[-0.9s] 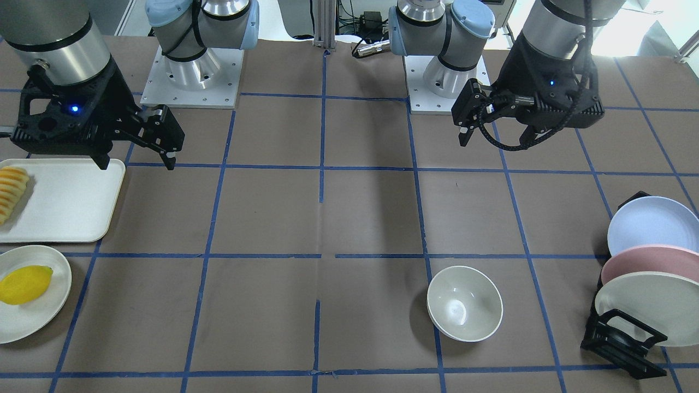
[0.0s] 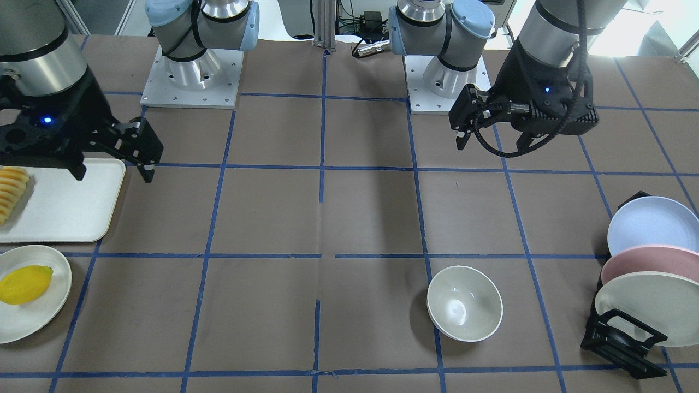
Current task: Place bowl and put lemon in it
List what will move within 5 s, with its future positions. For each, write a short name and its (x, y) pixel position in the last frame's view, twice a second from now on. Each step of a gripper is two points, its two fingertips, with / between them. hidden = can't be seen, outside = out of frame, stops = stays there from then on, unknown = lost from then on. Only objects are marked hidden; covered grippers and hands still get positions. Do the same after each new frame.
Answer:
white bowl: (464, 303) (464, 303) (464, 303) (464, 303) (464, 303) (442, 294) (408, 280) (353, 267) (322, 260) stops
yellow lemon: (24, 284) (24, 284) (24, 284) (24, 284) (24, 284) (18, 286) (9, 290) (32, 287) (95, 282) (217, 275) (307, 275)
robot's left gripper: (515, 150)/(460, 147) (513, 173)/(459, 170) (523, 273)/(475, 268) (523, 304)/(481, 298) (510, 311)/(483, 308) (492, 309)/(492, 309) (436, 283)/(436, 283) (361, 259)/(361, 259) (355, 264)/(355, 264) (389, 259)/(363, 258) (462, 216)/(414, 209)
robot's right gripper: (147, 177)/(84, 175) (51, 198)/outside (26, 237)/outside (28, 268)/outside (39, 289)/outside (44, 282)/(4, 276) (30, 282)/(1, 277) (25, 277)/outside (123, 271)/(88, 274) (238, 261)/(206, 264) (325, 261)/(296, 262)

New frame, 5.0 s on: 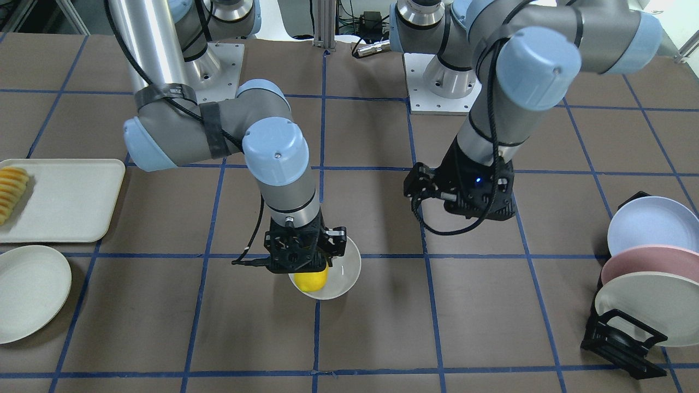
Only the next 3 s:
yellow lemon: (310, 275) (320, 274) (329, 272) (331, 271) (326, 268) stops
robot's left gripper: (464, 214)/(415, 207) (505, 162)/(453, 155) (513, 157)/(461, 153) (524, 155)/(471, 154) (522, 153)/(469, 153) (517, 153)/(464, 152) (515, 154)/(462, 153)
robot's right gripper: (326, 261)/(297, 262) (341, 255)/(313, 257) (342, 255)/(308, 258) (330, 236)/(285, 239) (231, 181)/(179, 177) (207, 143)/(153, 140) (207, 141)/(153, 138)

